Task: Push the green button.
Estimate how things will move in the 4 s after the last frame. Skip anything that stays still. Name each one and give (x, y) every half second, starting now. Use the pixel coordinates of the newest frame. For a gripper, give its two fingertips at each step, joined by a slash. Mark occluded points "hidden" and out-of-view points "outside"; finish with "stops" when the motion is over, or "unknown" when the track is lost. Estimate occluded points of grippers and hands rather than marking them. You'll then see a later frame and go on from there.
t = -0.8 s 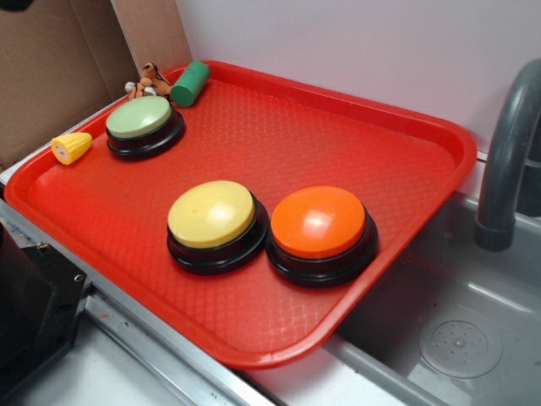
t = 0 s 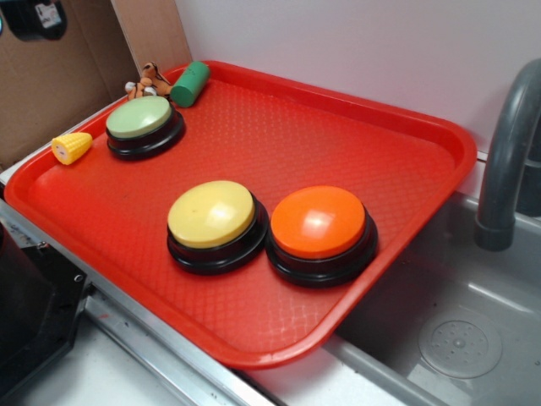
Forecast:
robot's right gripper: (15, 40)/(64, 41) (50, 55)/(102, 55) (66, 62)/(119, 66) (125, 83)/(171, 96) (110, 106)/(153, 116) (59, 45)/(109, 50) (31, 36)/(86, 39) (15, 16)/(72, 18) (14, 5)/(72, 6)

